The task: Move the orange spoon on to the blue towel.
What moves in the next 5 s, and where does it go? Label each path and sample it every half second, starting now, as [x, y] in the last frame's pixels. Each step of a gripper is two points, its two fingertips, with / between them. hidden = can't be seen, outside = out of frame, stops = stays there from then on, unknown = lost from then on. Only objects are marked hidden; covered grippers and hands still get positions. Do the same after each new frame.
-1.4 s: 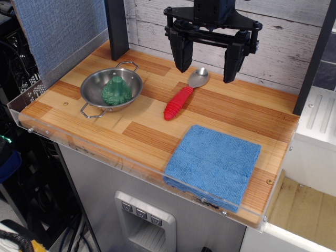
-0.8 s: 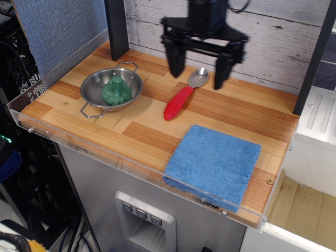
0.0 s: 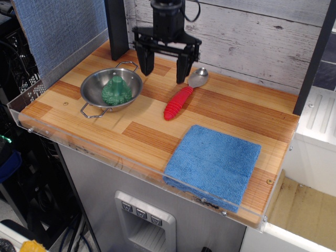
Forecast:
spoon with red-orange handle: [186, 93] [186, 93] [186, 93] [187, 94] [191, 96] [183, 68] [205, 72] [214, 124] [213, 145] [212, 152] [214, 153]
black robot gripper: [146, 75]/[180, 83] [160, 86]/[194, 94] [161, 95]/[193, 103] [167, 101]/[193, 109] [175, 106]/[192, 111] [167, 78]/[186, 84] [189, 81]/[209, 87] [198, 134]/[220, 143] [195, 156]/[217, 166] [186, 138]/[213, 149] [175, 99]/[212, 111]

